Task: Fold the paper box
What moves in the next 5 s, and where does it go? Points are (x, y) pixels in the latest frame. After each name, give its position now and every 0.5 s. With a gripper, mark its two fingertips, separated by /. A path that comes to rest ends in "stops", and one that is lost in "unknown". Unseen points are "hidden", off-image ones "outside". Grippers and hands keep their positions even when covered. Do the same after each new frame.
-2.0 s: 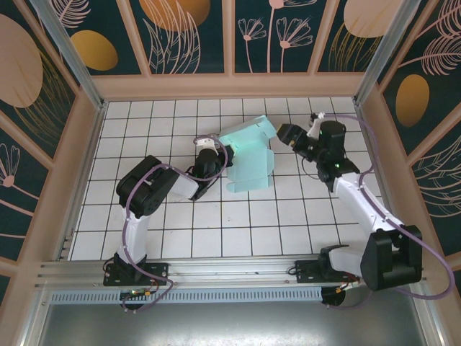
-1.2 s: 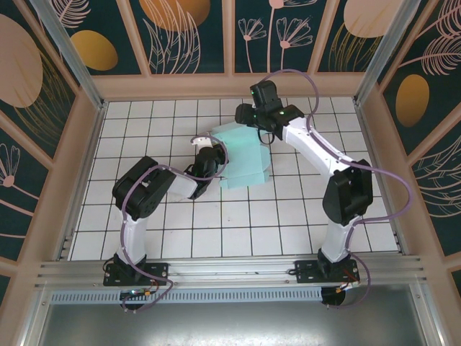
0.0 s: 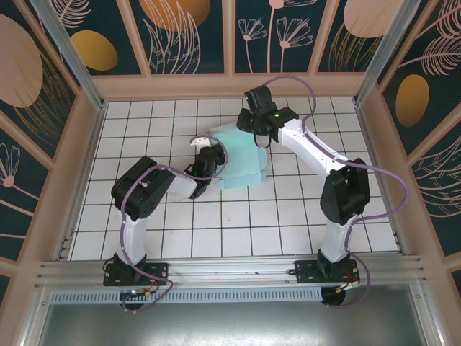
light blue paper box: (239, 153) (239, 153) (240, 154) (246, 155) (247, 157) (249, 159) (252, 159) stops
robot's left gripper: (217, 145)/(217, 145) (216, 146)/(216, 146) (217, 146)/(217, 146) (225, 144)/(225, 144) (229, 145)/(229, 145) (229, 146)/(229, 146) (235, 146)/(235, 146) stops
robot's right gripper: (242, 122)/(248, 124) (244, 125)/(245, 125) (242, 120)/(254, 124) (289, 114)/(297, 119) (261, 134)/(270, 133) (251, 141)/(261, 136) (259, 136)/(270, 131) (282, 131)/(291, 130) (264, 141)/(272, 138) stops

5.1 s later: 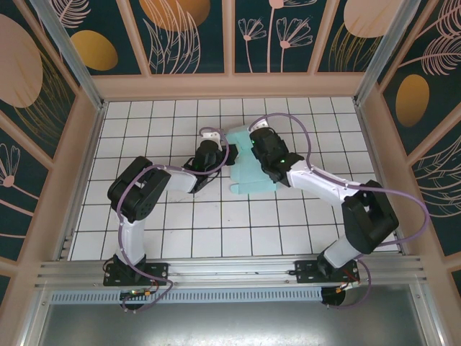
robot's right gripper: (267, 140)/(271, 138) (269, 138)/(273, 136) (271, 135)/(272, 135) (270, 135)/(273, 134) (267, 137)/(275, 133) (259, 136)/(279, 129) (274, 125)/(291, 121) (268, 138)/(279, 133) (267, 137)/(275, 133) (274, 133)/(274, 133) (272, 133)/(276, 130)

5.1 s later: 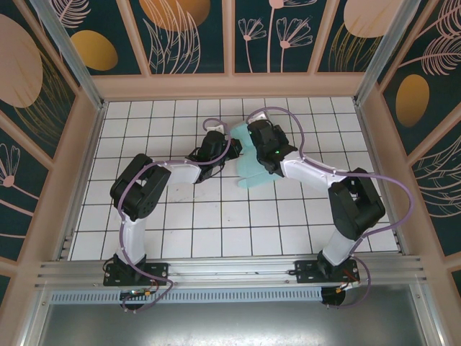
light blue paper box: (258, 151) (258, 151) (259, 151) (259, 151) (259, 151) (257, 154) (255, 158) (241, 172) (228, 184) (231, 182) (233, 180)
robot's left gripper: (239, 144)/(239, 144) (239, 144)/(239, 144) (239, 145)/(239, 145) (239, 145)/(239, 145) (239, 145)/(239, 145) (241, 145)/(241, 145) (239, 146)/(239, 146) (234, 143)/(234, 143) (222, 169)/(222, 169) (223, 162)/(231, 169) (224, 120)/(246, 132)
robot's right gripper: (271, 132)/(276, 130) (273, 129)/(275, 128) (274, 131)/(277, 130) (274, 128)/(275, 128) (274, 129)/(274, 129) (264, 128)/(278, 123) (277, 120)/(298, 118) (288, 129)/(306, 131) (292, 132)/(310, 134) (292, 132)/(310, 134) (288, 136)/(304, 139)

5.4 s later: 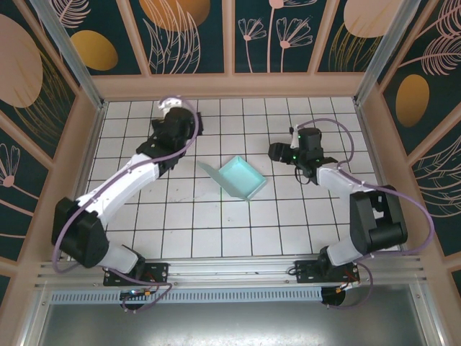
light blue paper box: (235, 179) (243, 175) (250, 171) (256, 167) (255, 164) (254, 162) (251, 151) stops
robot's left gripper: (165, 120)/(193, 115) (158, 179)/(179, 166) (196, 183)/(216, 172) (227, 147)/(248, 142) (202, 146)/(225, 140) (170, 168)/(194, 161) (167, 178)/(189, 169) (189, 157)/(211, 152) (213, 117)/(232, 126) (220, 121)/(229, 131) (227, 130)/(229, 133)
robot's right gripper: (272, 149)/(289, 151) (270, 156)/(285, 158) (271, 156)/(287, 158) (288, 164)/(302, 168) (274, 184)/(288, 186) (252, 195)/(265, 195) (225, 184)/(237, 181) (278, 151)/(291, 153) (289, 130)/(303, 130) (288, 137)/(301, 137) (289, 137)/(302, 136)

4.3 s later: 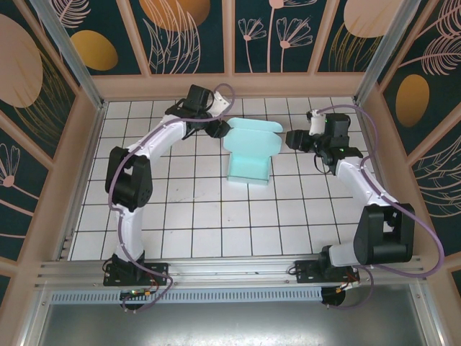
robot's left gripper: (216, 119)/(226, 128) (224, 127)/(230, 134) (227, 136)/(228, 138) (226, 137)/(226, 137) (226, 142)/(226, 142) stops
robot's right gripper: (288, 136)/(301, 135) (288, 137)/(302, 136) (289, 140)/(303, 139) (278, 134)/(293, 127) (274, 148)/(281, 142) (276, 146)/(280, 140) (276, 147)/(277, 145) stops

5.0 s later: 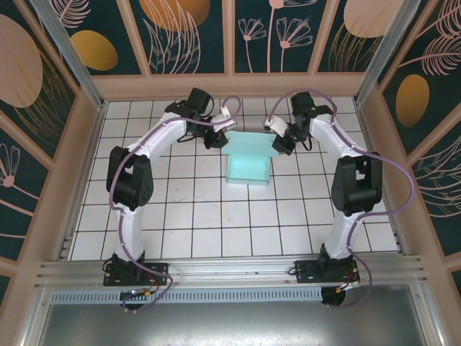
light blue paper box: (249, 157) (249, 157) (249, 152) (246, 143) (248, 136) (246, 142) (246, 149) stops
robot's left gripper: (226, 142)/(227, 143) (226, 142)/(227, 143) (227, 138)/(227, 138) (225, 126)/(225, 126) (228, 123)/(228, 123) (229, 129)/(229, 129) (229, 136)/(229, 136) (228, 142)/(228, 142) (226, 142)/(226, 142) stops
robot's right gripper: (274, 147)/(274, 147) (274, 147)/(274, 147) (274, 144)/(274, 144) (268, 136)/(268, 136) (269, 127)/(269, 127) (268, 135)/(268, 135) (268, 143)/(268, 143) (267, 147)/(267, 147) (264, 142)/(269, 142) (258, 143)/(273, 141) (271, 127)/(287, 128)

